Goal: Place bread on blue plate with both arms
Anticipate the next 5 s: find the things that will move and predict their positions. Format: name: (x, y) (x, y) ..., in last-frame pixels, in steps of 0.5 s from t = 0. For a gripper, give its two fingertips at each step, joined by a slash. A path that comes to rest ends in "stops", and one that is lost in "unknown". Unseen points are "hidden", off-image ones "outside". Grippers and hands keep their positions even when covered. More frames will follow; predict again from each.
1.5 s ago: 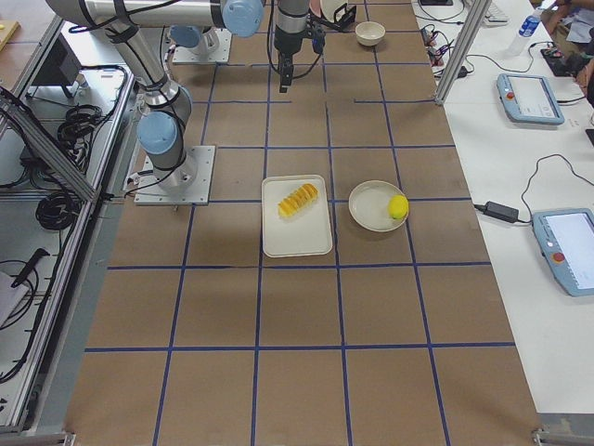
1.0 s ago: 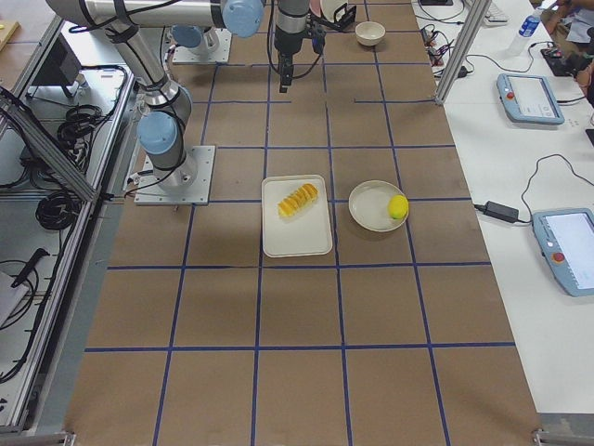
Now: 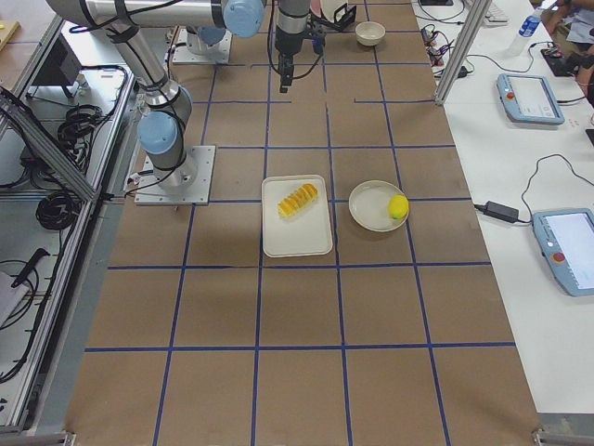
yellow ridged bread: (297, 200) (297, 200) (297, 200) (297, 200) (297, 200) (297, 200) (297, 200) (298, 201) (299, 205) (297, 179) (288, 134)
robot's right gripper: (281, 73)/(283, 92) (280, 76)/(283, 96) (282, 111)/(292, 132) (281, 146)/(296, 166) (290, 170)/(307, 188) (295, 184)/(313, 201) (294, 189)/(311, 206) (291, 189)/(307, 206) (298, 199)/(304, 207) (300, 179)/(301, 181) (291, 126)/(291, 127)

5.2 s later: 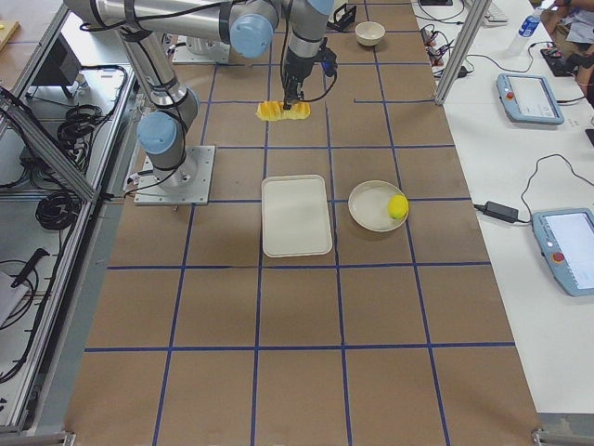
yellow ridged bread: (283, 111) (283, 106) (283, 101) (283, 102) (282, 103) (280, 104) (278, 106) (279, 103) (281, 99) (299, 93) (321, 86)
blue plate: hidden hidden (328, 5) (324, 39) (320, 70) (321, 83) (321, 96) stops
robot's left gripper: outside outside outside (330, 28)/(330, 29) (329, 53)/(328, 54) (330, 73)/(329, 74) (334, 72)/(331, 75) (338, 27)/(332, 39) outside/(314, 6) outside outside
robot's right gripper: (286, 108)/(287, 110) (287, 97)/(287, 99) (286, 98)/(287, 99) (285, 99)/(286, 101) (285, 100)/(285, 102) (284, 100)/(285, 102) (281, 103)/(282, 104) (281, 103)/(281, 105) (283, 99)/(283, 101) (298, 84)/(298, 85) (323, 81)/(324, 82)

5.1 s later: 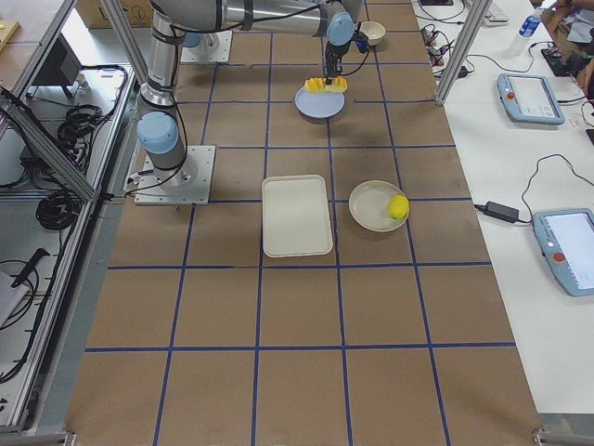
yellow ridged bread: (326, 85) (325, 92) (324, 99) (323, 104) stops
robot's right gripper: (326, 83)/(327, 85) (328, 93)/(328, 94) (325, 91)/(327, 97) (324, 84)/(330, 98) (312, 90)/(321, 107) (296, 92)/(303, 111) (294, 87)/(300, 108) stops

